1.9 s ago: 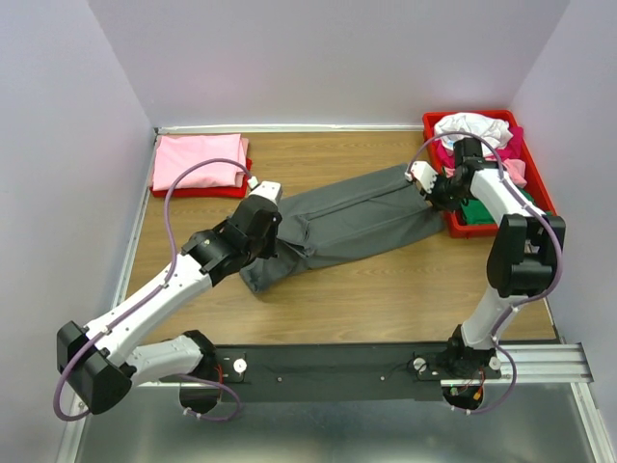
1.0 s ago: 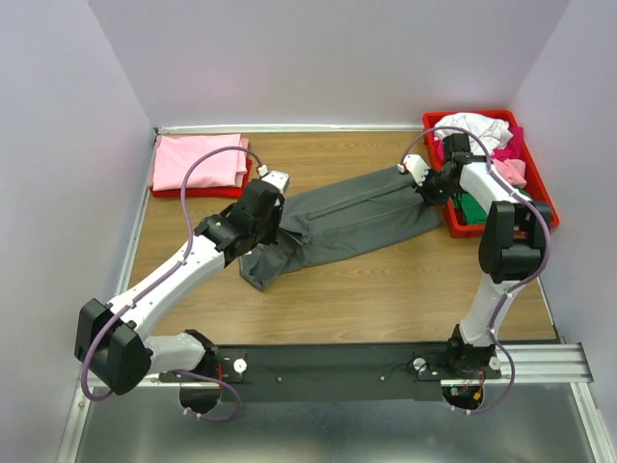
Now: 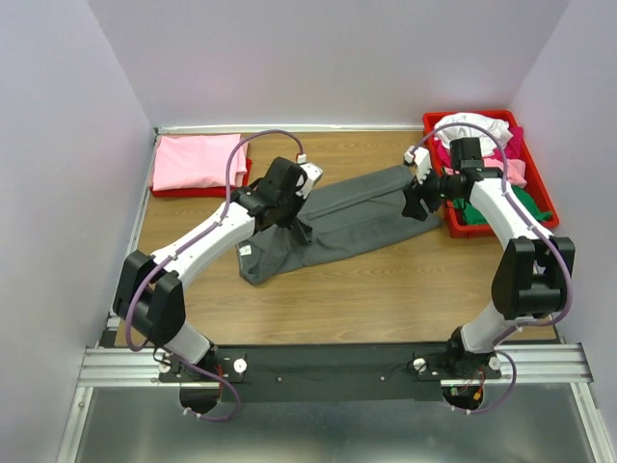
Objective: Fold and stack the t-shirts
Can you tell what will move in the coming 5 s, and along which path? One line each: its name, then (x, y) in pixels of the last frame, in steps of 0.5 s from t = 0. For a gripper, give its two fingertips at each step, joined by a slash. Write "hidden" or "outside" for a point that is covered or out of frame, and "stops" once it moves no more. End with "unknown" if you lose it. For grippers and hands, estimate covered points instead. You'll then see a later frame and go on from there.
robot's left gripper: (288, 216)/(288, 216) (291, 215)/(291, 215) (287, 212)/(287, 212) (287, 211)/(287, 211) (293, 227)/(293, 227) (301, 240)/(301, 240) (297, 259)/(297, 259) (296, 272)/(296, 272) stops
robot's right gripper: (402, 213)/(413, 198) (399, 222)/(409, 207) (398, 226)/(408, 211) (396, 229)/(406, 213) (396, 229)/(405, 213) (396, 230)/(405, 214) (396, 229)/(405, 213) (401, 230)/(411, 212) (418, 217)/(419, 194) (418, 216)/(414, 197) (417, 214)/(415, 201)

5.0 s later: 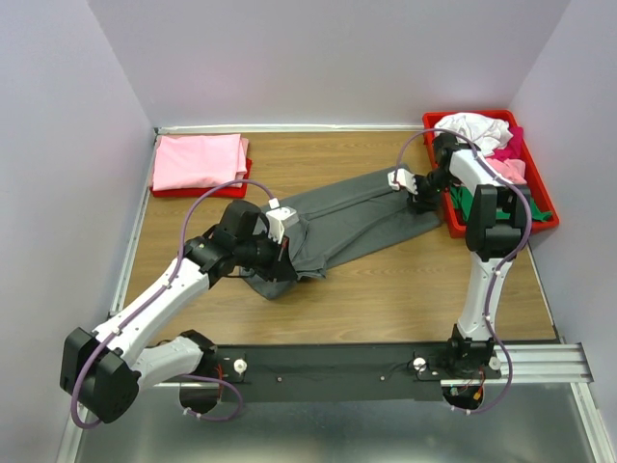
robot's left gripper: (298, 276)/(298, 276) (297, 276)/(297, 276) (294, 285)/(294, 285) (293, 296)/(293, 296) (295, 294)/(295, 294) (296, 267)/(296, 267) (290, 241)/(290, 241) (287, 229)/(287, 229) (280, 228)/(280, 228) (279, 221)/(279, 221) (271, 221)/(271, 221)
robot's right gripper: (417, 214)/(415, 201) (418, 208)/(418, 208) (428, 203)/(428, 203) (433, 223)/(433, 223) (432, 218)/(432, 218) (429, 210)/(429, 210) (427, 206)/(427, 206) stops

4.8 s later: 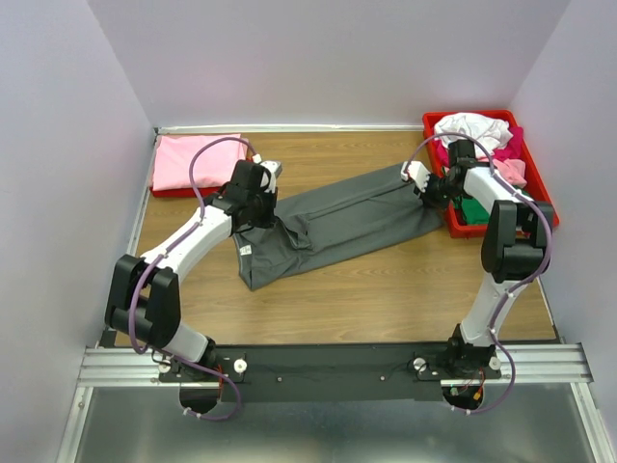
robot's right gripper: (424, 206)/(424, 206) (425, 205)/(425, 205) (425, 206)/(425, 206) (424, 206)/(424, 206) (422, 201)/(422, 201) (420, 199)/(420, 199) (420, 200)/(422, 196) (407, 195)/(415, 181) (390, 221)/(396, 207) (389, 226)/(394, 212) (384, 231)/(389, 217)

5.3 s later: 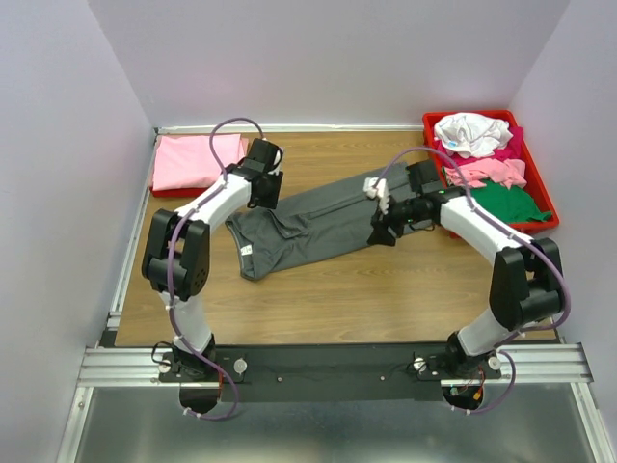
robot's left gripper: (256, 202)/(270, 204) (198, 201)/(226, 197) (194, 204)/(223, 201) stops
robot's right gripper: (367, 242)/(370, 225) (300, 240)/(301, 225) (288, 235)/(292, 223) (287, 232)/(292, 219) (292, 224)/(298, 211) (297, 214)/(302, 201) (311, 203)/(318, 190) (291, 216)/(295, 206) (293, 230)/(296, 221) (297, 221)/(297, 221) (305, 220)/(308, 214)

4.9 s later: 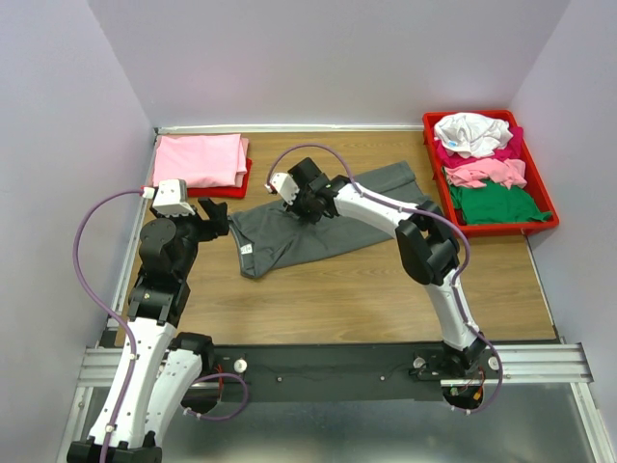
robot's left gripper: (195, 205)/(224, 202) (195, 205)/(224, 202) (230, 222)/(247, 219) (252, 265)/(267, 259) (251, 266)/(263, 262) (257, 264)/(257, 264) (257, 259)/(257, 259) (248, 261)/(248, 261) (246, 259)/(246, 259) (245, 261)/(245, 261) (244, 266)/(244, 266)
robot's right gripper: (305, 219)/(307, 216) (308, 209)/(313, 202) (315, 205)/(322, 196) (337, 229)/(341, 220) (340, 235)/(344, 227) (345, 238)/(348, 231) (355, 261)/(356, 249) (354, 263)/(354, 250) (354, 258)/(354, 245) (351, 254)/(351, 242) (353, 248)/(353, 248)

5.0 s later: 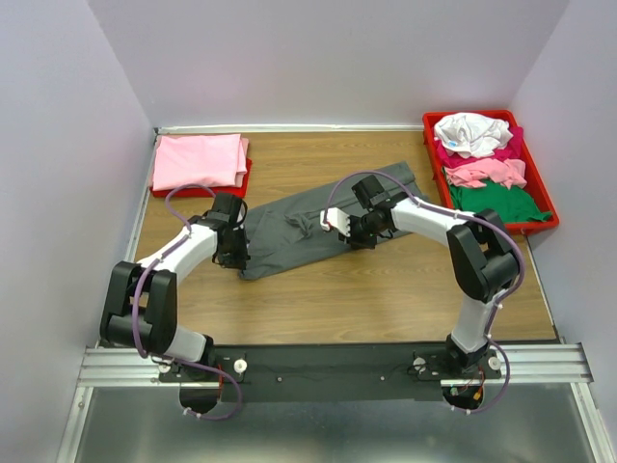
dark grey t-shirt: (333, 221) (333, 223) (333, 223) (333, 223) (333, 224) (339, 236) (347, 250) (347, 250) (347, 250) (355, 238) (364, 217)
robot's left gripper: (244, 266)/(244, 266) (241, 271)/(241, 271) (224, 249)/(247, 246) (225, 211)/(249, 209) (227, 220)/(250, 220) (239, 227)/(259, 227) (247, 224)/(265, 223) (237, 230)/(255, 228) (240, 234)/(257, 231) (240, 235)/(258, 231) (251, 234)/(267, 229)
robot's right gripper: (353, 248)/(353, 248) (356, 253)/(355, 245) (370, 243)/(371, 220) (395, 245)/(394, 226) (396, 236)/(396, 235) (405, 265)/(405, 265) (397, 282)/(398, 257) (318, 208)/(327, 198) (308, 213)/(315, 207) (315, 206)/(315, 206) (348, 165)/(358, 164)

